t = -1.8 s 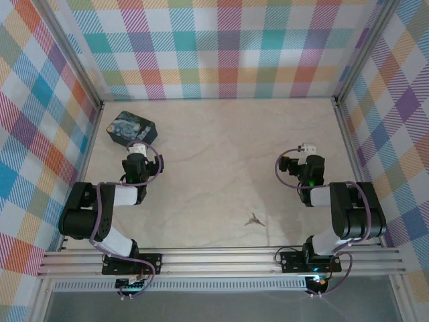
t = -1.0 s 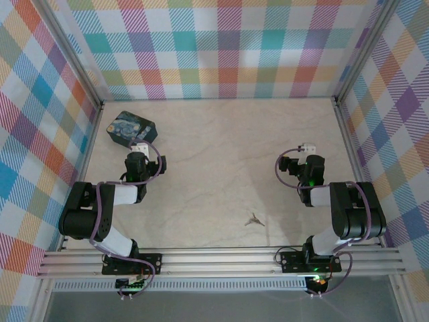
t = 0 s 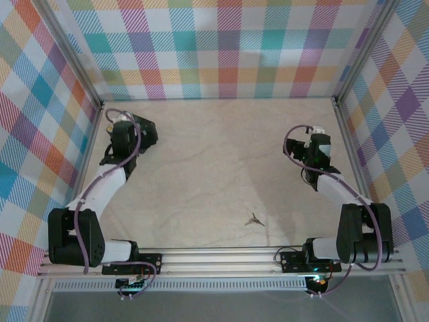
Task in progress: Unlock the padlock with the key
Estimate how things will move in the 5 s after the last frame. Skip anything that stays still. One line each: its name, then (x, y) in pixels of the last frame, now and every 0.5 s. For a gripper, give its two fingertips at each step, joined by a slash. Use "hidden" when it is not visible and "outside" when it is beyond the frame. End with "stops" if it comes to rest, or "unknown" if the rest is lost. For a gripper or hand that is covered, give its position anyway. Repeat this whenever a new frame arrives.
blue Starry Night tin box: (131, 129) (134, 131) (137, 132) (187, 151) (220, 163) (210, 161) (207, 155) (209, 150) stops
small dark padlock: hidden hidden hidden hidden (239, 175) (228, 176) (219, 171) (218, 168) stops
robot's left gripper: (125, 137)/(148, 129) (115, 143)/(130, 128) (127, 141)/(141, 131) (179, 153)/(193, 152) (175, 150)/(189, 147) (181, 184)/(195, 176) (188, 174)/(200, 164) (181, 163)/(194, 156) (170, 182)/(184, 177) stops
robot's right gripper: (289, 141)/(312, 145) (250, 141)/(272, 139) (229, 151)/(250, 146) (234, 149)/(256, 146) (226, 162)/(243, 163) (213, 162)/(228, 165) (202, 161)/(215, 166) (239, 188)/(254, 191) (247, 213)/(259, 215) (248, 218)/(259, 219) (251, 219)/(260, 219)

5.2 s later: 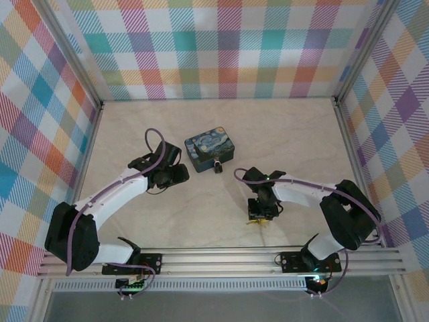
small metal keys on a ring: (255, 221) (248, 219) (241, 217) (234, 213) (232, 211) (231, 210) (229, 209) (231, 197) (234, 185) (235, 177) (233, 174)
robot's left gripper: (170, 180)/(184, 175) (187, 193)/(200, 188) (208, 195)/(218, 188) (219, 198)/(225, 190) (219, 207)/(224, 200) (221, 206)/(226, 200) (226, 203)/(229, 200) (227, 199)/(228, 199) (233, 179)/(233, 179) (235, 169)/(235, 169) (232, 167)/(233, 167)
robot's right gripper: (253, 219)/(260, 219) (256, 219)/(257, 219) (243, 215)/(244, 215) (235, 209)/(235, 209) (233, 206)/(233, 206) (232, 206)/(232, 206) (232, 206)/(232, 206) (231, 204)/(238, 206) (233, 184)/(238, 186) (238, 171)/(242, 172) (235, 170)/(237, 171)

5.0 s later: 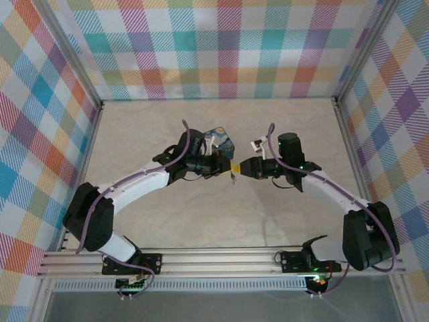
small metal keys on a ring: (233, 174) (231, 174) (217, 180) (216, 179) (216, 172) (216, 168) (215, 164) (214, 163) (214, 163) (216, 166) (235, 170)
robot's left gripper: (233, 167)/(233, 167) (231, 165)/(231, 165) (215, 174)/(215, 174) (213, 176)/(213, 175) (219, 161)/(219, 161) (212, 154)/(212, 154) (212, 154)/(212, 154) (211, 152)/(211, 152) (211, 150)/(211, 149) (203, 157)/(210, 149) (202, 170)/(215, 163)
robot's right gripper: (235, 170)/(237, 171) (232, 173)/(234, 174) (229, 177)/(233, 175) (220, 180)/(225, 177) (220, 171)/(224, 172) (217, 163)/(219, 165) (214, 162)/(215, 164) (212, 163)/(213, 165) (212, 162)/(212, 162) (217, 167)/(217, 167) (236, 173)/(236, 173)

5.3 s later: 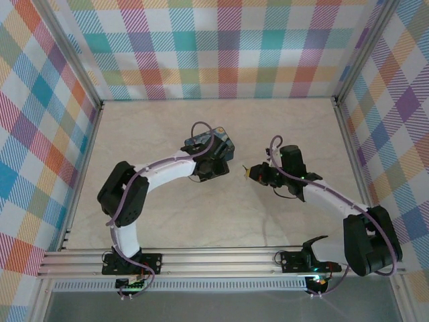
blue Starry Night tin box: (209, 149) (209, 149) (209, 149) (209, 148) (206, 146) (203, 145) (202, 147) (202, 148) (202, 148) (197, 152) (191, 160)
small dark padlock: hidden hidden hidden hidden (210, 156) (207, 155) (206, 155) (206, 156) (206, 157) (202, 162) (195, 172)
small metal keys on a ring: (246, 172) (245, 173) (245, 175) (243, 176) (234, 169) (226, 165) (223, 167) (221, 166) (218, 166) (218, 165) (221, 169)
robot's left gripper: (209, 175)/(223, 170) (211, 173)/(224, 169) (212, 169)/(222, 167) (216, 168)/(222, 166) (214, 157)/(219, 153) (207, 153)/(210, 148) (206, 157)/(209, 151) (207, 157)/(210, 151) (207, 158)/(209, 152) (205, 161)/(208, 155) (188, 174)/(194, 170)
robot's right gripper: (247, 174)/(247, 174) (248, 175)/(248, 175) (247, 176)/(247, 176) (243, 177)/(243, 177) (242, 171)/(242, 171) (225, 165)/(225, 165) (227, 168)/(227, 168) (223, 169)/(223, 169) (221, 167)/(221, 167) (220, 166)/(220, 166) (223, 172)/(223, 172)

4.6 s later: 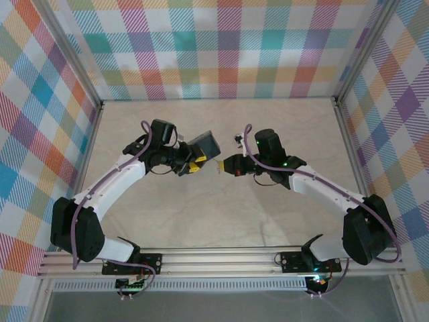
blue Starry Night tin box: (196, 153) (189, 162) (187, 176) (190, 179) (194, 175) (197, 172) stops
small dark padlock: (200, 163) (193, 175) (192, 183) (194, 182) (198, 173) (199, 168) stops
small metal keys on a ring: (218, 165) (221, 170) (228, 168) (231, 168) (231, 170) (230, 172) (226, 173) (224, 172) (219, 173) (221, 174) (228, 174)
robot's left gripper: (200, 164)/(204, 158) (189, 175)/(195, 172) (190, 192)/(196, 187) (201, 189)/(207, 184) (202, 184)/(210, 175) (198, 169)/(208, 161) (187, 158)/(198, 155) (207, 157)/(215, 157) (205, 163)/(213, 163) (183, 154)/(192, 167) (198, 154)/(199, 169)
robot's right gripper: (220, 166)/(220, 166) (224, 172)/(224, 172) (231, 170)/(232, 170) (233, 170)/(233, 170) (234, 171)/(234, 171) (233, 173)/(233, 173) (228, 174)/(228, 174) (226, 174)/(226, 174) (222, 174)/(222, 174) (225, 177)/(225, 177) (231, 174)/(231, 174)

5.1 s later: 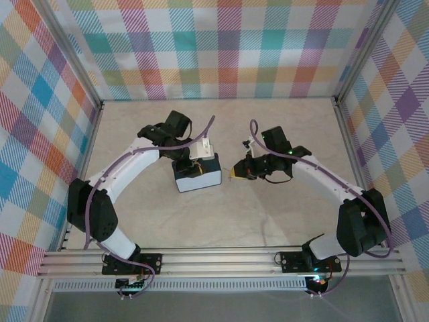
blue Starry Night tin box: (197, 172) (197, 172) (197, 172) (201, 172) (204, 172) stops
small dark padlock: (199, 168) (200, 168) (200, 168) (204, 168) (208, 168) stops
small metal keys on a ring: (229, 174) (230, 174) (229, 173) (229, 173) (229, 173) (226, 174) (224, 174) (222, 174) (221, 174) stops
robot's left gripper: (199, 157)/(201, 172) (203, 162)/(204, 176) (200, 164)/(200, 178) (202, 163)/(202, 176) (209, 164)/(208, 174) (212, 165)/(212, 174) (213, 166)/(213, 174) (213, 166)/(214, 174) (212, 166)/(213, 174) stops
robot's right gripper: (231, 175)/(231, 175) (233, 175)/(233, 175) (232, 174)/(232, 174) (231, 173)/(231, 173) (231, 174)/(231, 174) (231, 178)/(231, 178) (228, 177)/(228, 177) (226, 176)/(226, 176) (224, 176)/(224, 176) (222, 174)/(222, 174) (222, 169)/(222, 169)

